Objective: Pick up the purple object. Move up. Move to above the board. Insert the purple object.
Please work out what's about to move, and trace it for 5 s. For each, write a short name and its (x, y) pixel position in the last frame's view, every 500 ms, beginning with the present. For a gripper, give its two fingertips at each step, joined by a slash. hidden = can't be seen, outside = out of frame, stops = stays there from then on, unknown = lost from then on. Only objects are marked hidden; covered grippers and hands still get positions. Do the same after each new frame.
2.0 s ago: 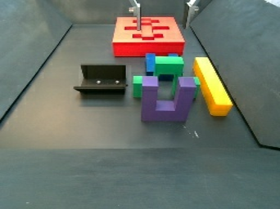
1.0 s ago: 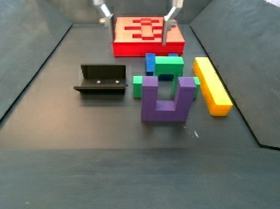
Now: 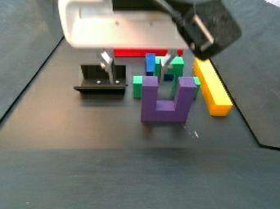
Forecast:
purple U-shaped block: (167, 99) (167, 99) (167, 99) (164, 98) (165, 97) (165, 97) (166, 98) (174, 56) (178, 16) hidden hidden
gripper: (113, 79)/(157, 81) (123, 87)/(165, 88) (124, 93)/(164, 94) (135, 93)/(153, 93) (136, 92)/(154, 92) (137, 91)/(154, 91) (137, 92)/(155, 92) (136, 62)/(157, 62) outside outside outside

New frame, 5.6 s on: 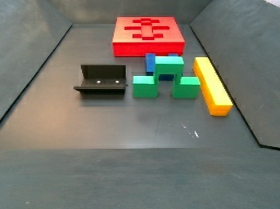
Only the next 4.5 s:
purple U-shaped block: hidden hidden (146, 3) (145, 4) (146, 6) (147, 7) (146, 8) (147, 10) (146, 14) (146, 19)
gripper: outside outside outside outside outside outside (132, 1)/(142, 1) (131, 1)/(141, 1) (130, 8)/(140, 8) (131, 15)/(140, 15)

